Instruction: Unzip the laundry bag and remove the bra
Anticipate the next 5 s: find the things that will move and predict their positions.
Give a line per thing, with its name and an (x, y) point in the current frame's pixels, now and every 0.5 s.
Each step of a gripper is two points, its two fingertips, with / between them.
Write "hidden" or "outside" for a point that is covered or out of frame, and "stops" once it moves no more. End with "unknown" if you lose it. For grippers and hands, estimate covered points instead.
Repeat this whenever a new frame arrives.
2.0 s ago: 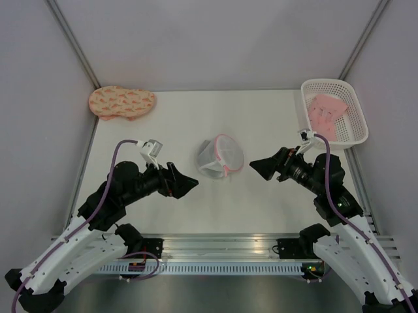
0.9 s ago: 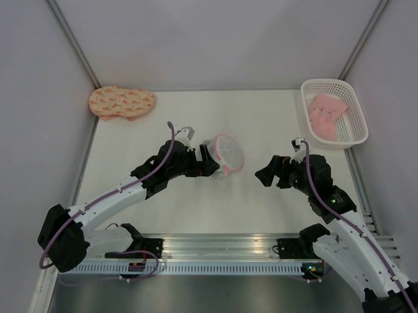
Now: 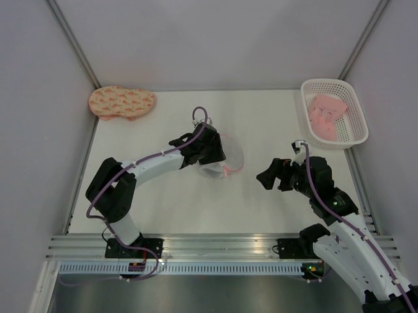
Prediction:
white mesh laundry bag with pink zipper: (220, 156) (219, 160) (219, 168) (219, 170) stops
robot's left gripper: (214, 160)/(225, 157) (219, 163)/(219, 163) (220, 168)/(220, 168) (220, 167)/(220, 167) (221, 167)/(221, 167) (220, 168)/(220, 168) (220, 169)/(220, 169) (220, 171)/(220, 171) stops
robot's right gripper: (257, 176)/(275, 175) (247, 180)/(262, 177) (235, 178)/(244, 175) (226, 183)/(233, 182) (224, 184)/(231, 183) (222, 181)/(229, 179) (225, 180)/(225, 180) (223, 181)/(227, 180) (226, 179)/(230, 178) (224, 184)/(228, 182) (224, 191)/(229, 189)

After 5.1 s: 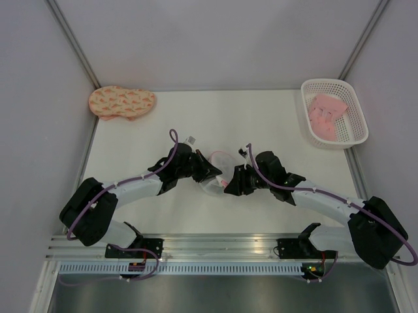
white mesh laundry bag with pink zipper: (219, 173) (218, 173) (218, 175) (215, 174) (216, 173) (223, 165) (222, 170) (224, 180) (225, 183) (216, 175) (217, 166)
robot's left gripper: (221, 172)/(221, 172) (220, 172)/(220, 172) (220, 172)/(220, 172) (208, 170)/(208, 170) (206, 175)/(206, 175) (204, 154)/(217, 152) (198, 185)/(213, 180) (205, 188)/(219, 180) (214, 181)/(214, 181) (199, 170)/(199, 170) (202, 166)/(205, 165)
robot's right gripper: (224, 191)/(229, 189) (221, 184)/(225, 183) (224, 184)/(224, 184) (232, 187)/(232, 187) (240, 185)/(240, 185) (251, 174)/(251, 174) (238, 184)/(238, 184) (214, 201)/(214, 201) (217, 198)/(217, 198) (230, 194)/(230, 194) (244, 172)/(244, 172)

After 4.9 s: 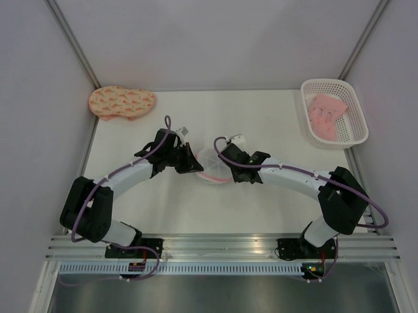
white mesh laundry bag with pink zipper: (216, 166) (221, 166) (222, 189) (222, 193) (223, 194) (220, 191) (212, 184) (215, 182) (217, 181) (216, 187) (215, 187)
robot's left gripper: (202, 169)/(202, 169) (188, 172)/(203, 166) (185, 195)/(198, 185) (193, 193)/(202, 181) (203, 188)/(206, 183) (202, 176)/(202, 176) (199, 167)/(199, 167) (204, 163)/(204, 163) (186, 160)/(200, 153) (190, 183)/(201, 172) (204, 172)/(211, 166)
robot's right gripper: (242, 174)/(242, 174) (247, 172)/(247, 172) (206, 195)/(206, 195) (205, 199)/(205, 199) (206, 197)/(206, 197) (212, 196)/(212, 196) (227, 195)/(227, 195) (242, 182)/(242, 182) (240, 178)/(240, 178) (212, 189)/(212, 189) (212, 194)/(212, 194)

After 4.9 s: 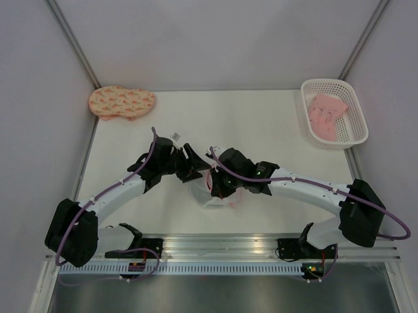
robot's left gripper: (202, 174)/(210, 166) (212, 176)/(217, 173) (204, 171)/(216, 166) (197, 182)/(210, 176) (211, 181)/(211, 181) (207, 180)/(207, 180) (196, 181)/(211, 174) (181, 180)/(197, 172) (176, 183)/(192, 175) (174, 186)/(189, 177) (173, 187)/(189, 178)
robot's right gripper: (212, 194)/(212, 194) (213, 194)/(213, 194) (215, 194)/(215, 194) (215, 194)/(215, 194) (216, 194)/(216, 194) (223, 200)/(223, 200) (218, 192)/(234, 184) (228, 170)/(246, 168) (204, 161)/(221, 157) (204, 173)/(220, 167) (210, 176)/(210, 176)

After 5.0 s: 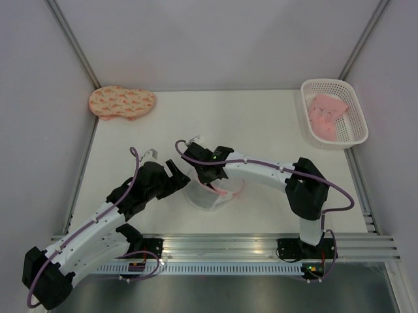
white mesh laundry bag with pink zipper: (214, 186) (214, 186) (220, 190) (222, 192) (223, 192) (222, 190) (207, 184) (200, 186) (208, 189) (214, 193) (217, 196)
black bra: (210, 188) hidden hidden hidden hidden hidden (201, 183) (196, 187) (195, 190) stops
robot's left gripper: (173, 187)/(189, 178) (175, 183)/(190, 174) (194, 153)/(212, 147) (209, 166)/(227, 167) (216, 179)/(222, 181) (213, 176)/(213, 176) (190, 158)/(190, 158) (177, 183)/(177, 183) (181, 187)/(181, 187) (179, 189)/(179, 189) (178, 191)/(178, 191)
robot's right gripper: (209, 177)/(209, 177) (231, 166)/(231, 166) (238, 180)/(238, 180) (239, 179)/(239, 179) (240, 178)/(240, 178) (243, 176)/(243, 176) (253, 170)/(253, 170) (226, 199)/(239, 198) (185, 194)/(198, 188) (189, 192)/(200, 187) (193, 197)/(206, 192)

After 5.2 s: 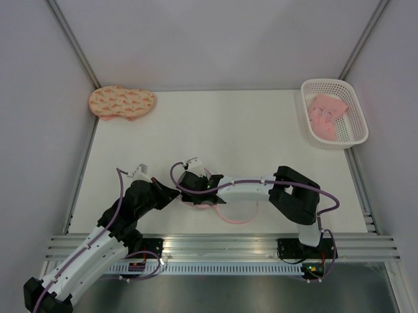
white mesh laundry bag with pink zipper: (217, 196) (217, 198) (214, 205) (214, 208) (215, 209) (216, 210) (216, 210) (215, 210) (210, 208) (203, 207) (200, 206)
black bra: (197, 192) (197, 192) (189, 190) (214, 147) (265, 117) (346, 99) (342, 108) (326, 111) stops
robot's left gripper: (178, 192)/(178, 192) (178, 193)/(178, 193) (178, 194)/(178, 194) (177, 194)/(177, 194) (178, 194)/(178, 194) (180, 193)/(180, 193) (180, 195)/(180, 195) (179, 194)/(179, 194) (176, 192)/(176, 192) (165, 197)/(165, 197) (162, 196)/(162, 196)
robot's right gripper: (198, 196)/(203, 194) (200, 195)/(200, 195) (186, 189)/(186, 189) (214, 141)/(214, 141) (278, 87)/(278, 87) (349, 75)/(349, 75) (349, 91)/(349, 91) (322, 67)/(341, 78) (250, 117)/(272, 119) (227, 201)/(247, 200) (232, 218)/(249, 221)

